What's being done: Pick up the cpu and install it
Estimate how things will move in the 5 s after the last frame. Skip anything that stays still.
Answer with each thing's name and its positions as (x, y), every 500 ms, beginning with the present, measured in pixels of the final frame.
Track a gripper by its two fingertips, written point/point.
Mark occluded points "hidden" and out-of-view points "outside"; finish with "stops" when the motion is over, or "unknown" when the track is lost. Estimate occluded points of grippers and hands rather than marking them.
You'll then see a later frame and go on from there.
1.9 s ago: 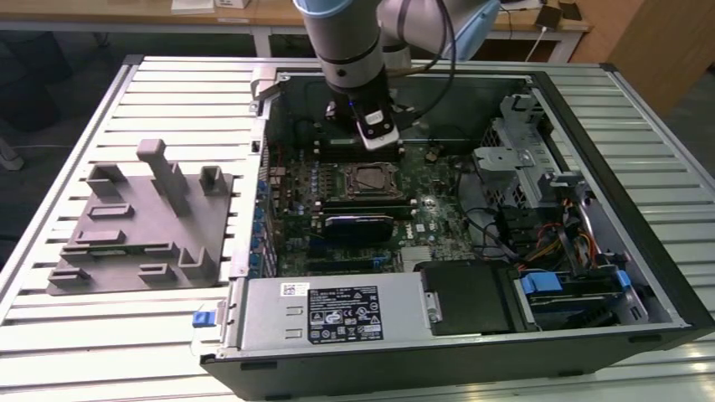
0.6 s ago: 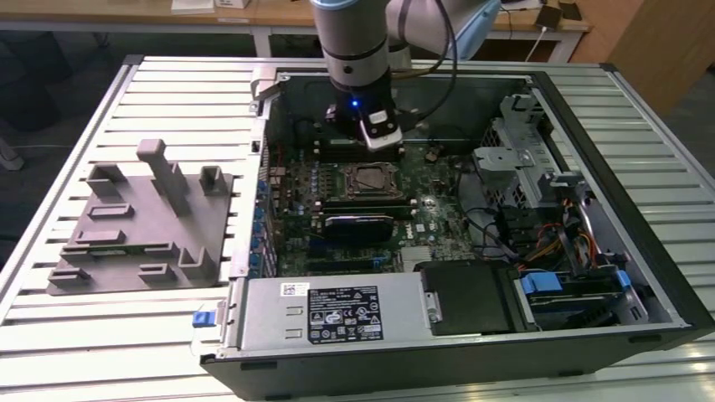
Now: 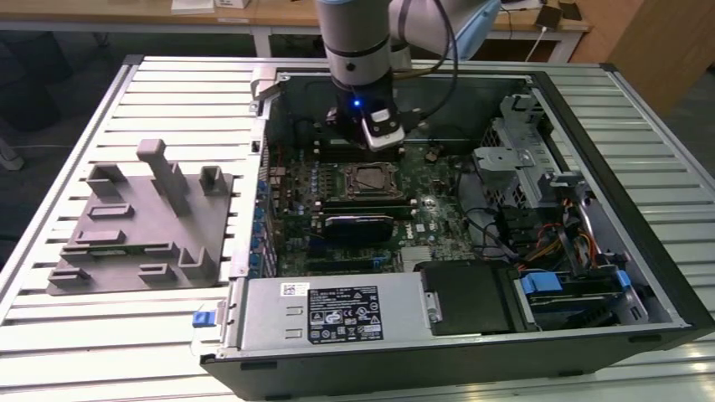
gripper: (373, 161)/(373, 161) (371, 166)/(371, 166) (371, 171)/(371, 171) stops

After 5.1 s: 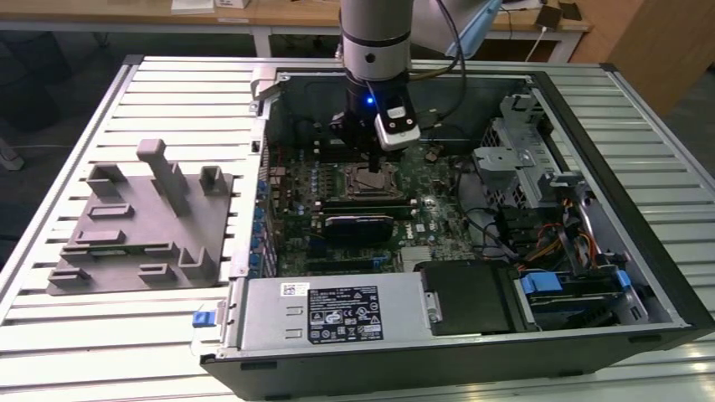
gripper: (375, 173)/(374, 173) (375, 171)/(374, 171) (375, 170)/(375, 170) (375, 170)/(374, 170) (375, 170)/(374, 170) (375, 171)/(374, 171) (375, 176)/(375, 176) (375, 181)/(375, 181) (376, 185)/(375, 185) (375, 188)/(375, 188) (371, 190)/(371, 190)

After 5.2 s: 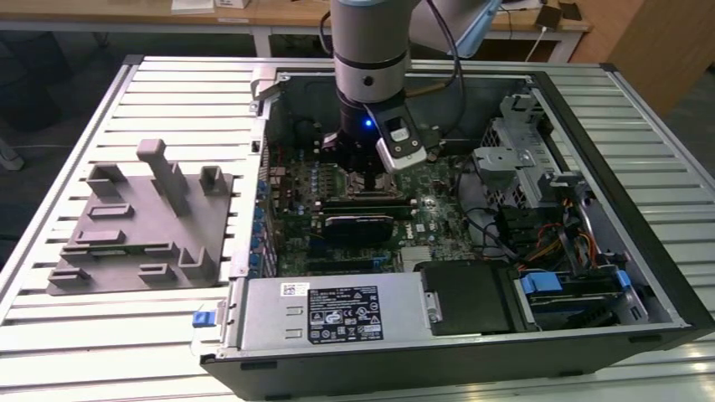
gripper: (370, 190)/(370, 190) (369, 191)/(369, 191) (365, 191)/(364, 191) (360, 192)/(360, 192) (358, 195)/(357, 195) (356, 194)/(356, 194) (355, 194)/(354, 194) (354, 196)/(353, 196) stops

